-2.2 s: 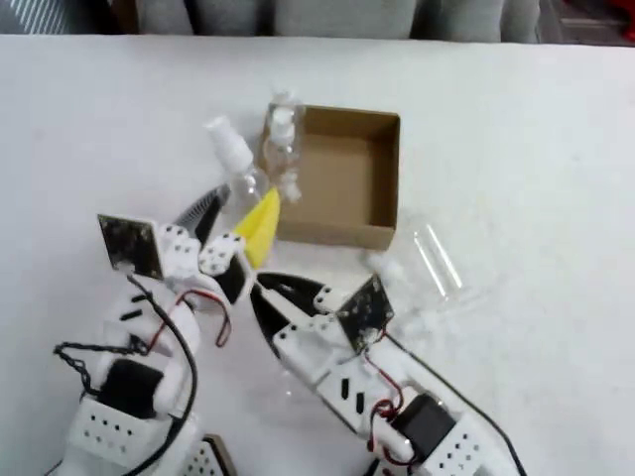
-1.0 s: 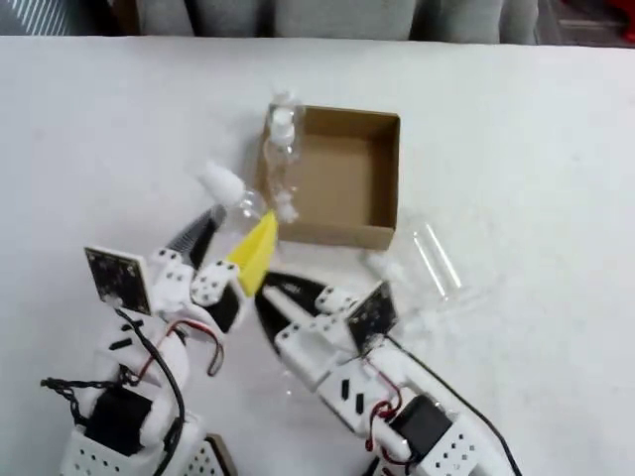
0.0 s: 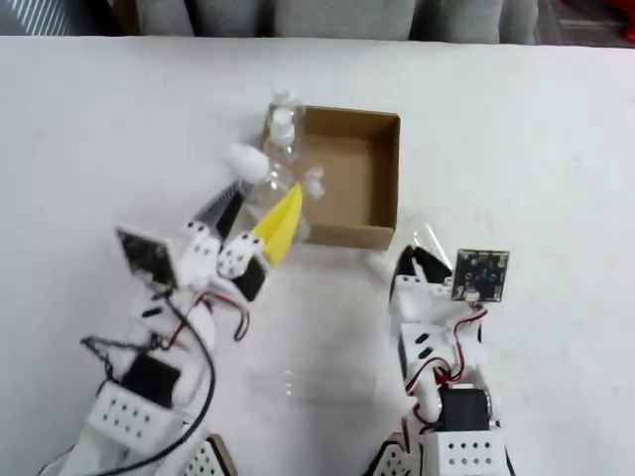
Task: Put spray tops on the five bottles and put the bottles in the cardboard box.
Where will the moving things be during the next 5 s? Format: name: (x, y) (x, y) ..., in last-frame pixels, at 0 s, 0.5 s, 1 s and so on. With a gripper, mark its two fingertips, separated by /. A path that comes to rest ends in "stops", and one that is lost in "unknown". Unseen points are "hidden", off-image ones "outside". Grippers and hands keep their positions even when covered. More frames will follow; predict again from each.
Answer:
clear bottle with white spray top: (265, 184) (263, 150) (267, 151) (268, 155) (269, 160) (270, 165) (270, 170) (270, 176) (271, 176) (275, 188) (275, 187)
left gripper: (244, 179)/(299, 182) (247, 145)/(294, 146) (254, 148)/(296, 150) (253, 153)/(296, 155) (252, 158)/(296, 160) (251, 163)/(297, 166) (252, 169)/(296, 172) (252, 177)/(296, 179) (252, 177)/(299, 180) (255, 178)/(312, 187) (253, 180)/(307, 192)
right gripper: (408, 246)/(416, 247) (427, 250)/(435, 252) stops

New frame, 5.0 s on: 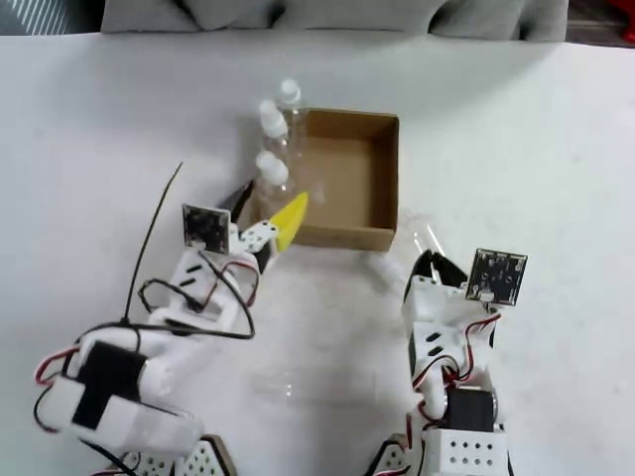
left gripper: (253, 180)/(307, 192) (239, 203)/(296, 217) (207, 240)/(265, 251) (167, 269)/(208, 276) (135, 293)/(162, 295) (139, 295)/(165, 295) (139, 295)/(165, 295) (137, 293)/(163, 293) (137, 289)/(164, 288) (157, 282)/(186, 282) (177, 275)/(207, 276)
right gripper: (427, 250)/(435, 252) (427, 250)/(435, 252) (431, 250)/(439, 252) (418, 263)/(428, 260) (406, 275)/(419, 266) (392, 282)/(415, 264) (383, 282)/(405, 264) (373, 279)/(389, 266) (353, 273)/(368, 260) (339, 275)/(359, 259) (326, 276)/(350, 258)

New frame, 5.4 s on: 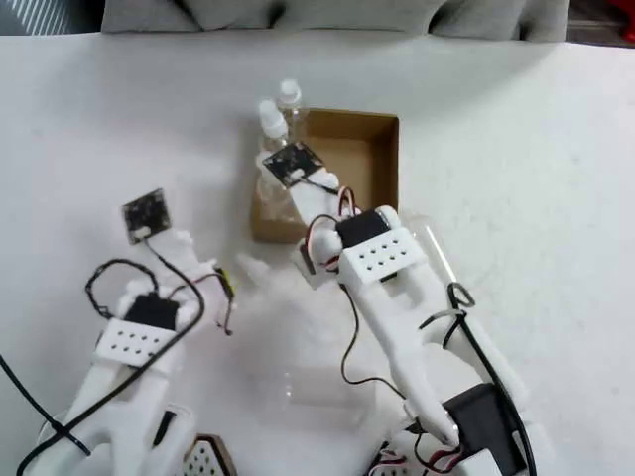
left gripper: (193, 270)/(224, 272) (230, 252)/(277, 256) (228, 256)/(272, 252) (224, 258)/(268, 247) (227, 262)/(269, 250) (225, 265)/(265, 251) (218, 265)/(252, 250) (218, 264)/(252, 248) (228, 261)/(272, 243) (238, 261)/(286, 242) (246, 265)/(278, 249)

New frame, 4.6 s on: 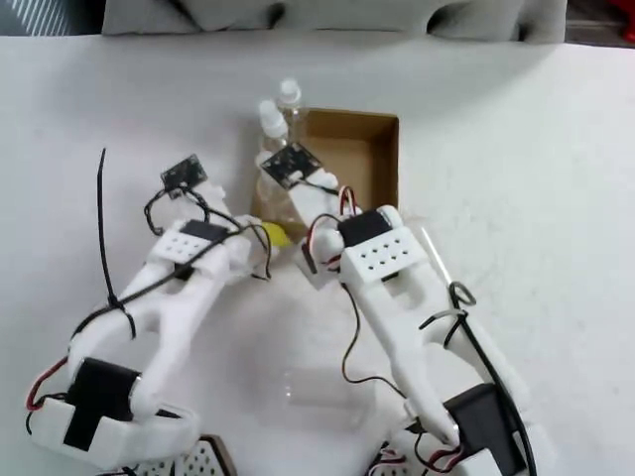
left gripper: (239, 261)/(289, 241) (248, 266)/(275, 251) (215, 263)/(236, 250) (174, 251)/(196, 237) (140, 241)/(164, 227) stops
right gripper: (316, 278)/(342, 258) (316, 278)/(342, 258) (320, 285)/(342, 260) (322, 355)/(327, 322) (317, 410)/(312, 370) (294, 405)/(295, 362) (290, 405)/(296, 362) (291, 386)/(311, 350) (292, 377)/(312, 341) (293, 371)/(309, 333) (305, 353)/(321, 314)

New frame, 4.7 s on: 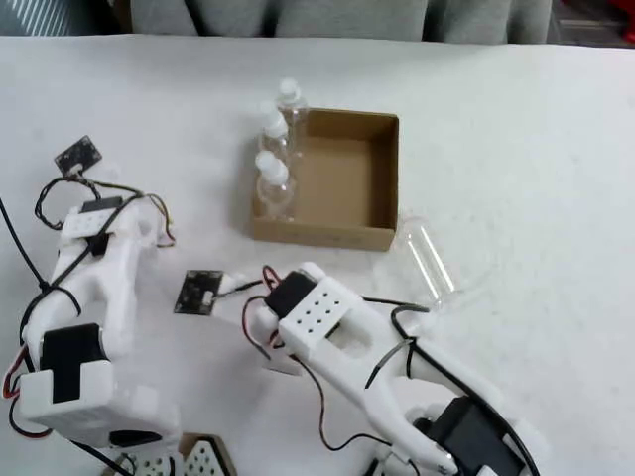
white spray top: hidden hidden hidden hidden hidden hidden (164, 129) (182, 92) (256, 64) (302, 89) (301, 112)
clear plastic bottle: hidden hidden hidden hidden hidden hidden (330, 211) (321, 245) (321, 253) (314, 259) (312, 262)
left gripper: (138, 242)/(163, 227) (138, 242)/(163, 227) (138, 242)/(163, 227) (138, 242)/(163, 227) (138, 242)/(163, 227) (146, 223)/(173, 211) (145, 145)/(183, 133) (165, 84)/(212, 82) (240, 52)/(289, 57) (288, 75)/(336, 86) (289, 98)/(334, 108)
right gripper: (294, 369)/(308, 330) (307, 353)/(324, 315) (307, 354)/(324, 316) (313, 343)/(333, 307) (343, 313)/(374, 284) (345, 285)/(381, 258) (308, 220)/(354, 199) (290, 237)/(328, 216) (289, 242)/(323, 221) (281, 251)/(317, 228) (278, 255)/(314, 232)

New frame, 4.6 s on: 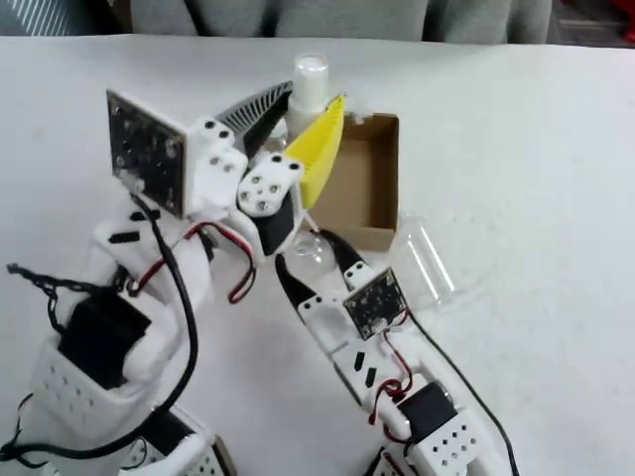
white spray top: (309, 96) (300, 116) (291, 136) (295, 171) (295, 191) (321, 194) (348, 197) (355, 151) (361, 105) (368, 59) (357, 57)
clear plastic bottle: (313, 261) (312, 262) (312, 264) (312, 264) (312, 264) (334, 255) (357, 246) (360, 202) (364, 158) (367, 114) (355, 104)
left gripper: (296, 82)/(343, 94) (287, 102)/(331, 112) (279, 121)/(319, 129) (282, 163)/(322, 171) (283, 179)/(322, 191) (247, 181)/(298, 193) (210, 183)/(273, 195) (199, 211)/(247, 218) (189, 238)/(221, 240) (178, 265)/(195, 263) (179, 265)/(197, 263)
right gripper: (279, 254)/(316, 230) (278, 256)/(314, 232) (277, 258)/(312, 234) (277, 258)/(312, 234) (277, 258)/(312, 234) (301, 241)/(340, 222) (325, 224)/(369, 210) (332, 180)/(374, 170) (339, 136)/(378, 129) (346, 91)/(383, 88) (338, 82)/(372, 77)

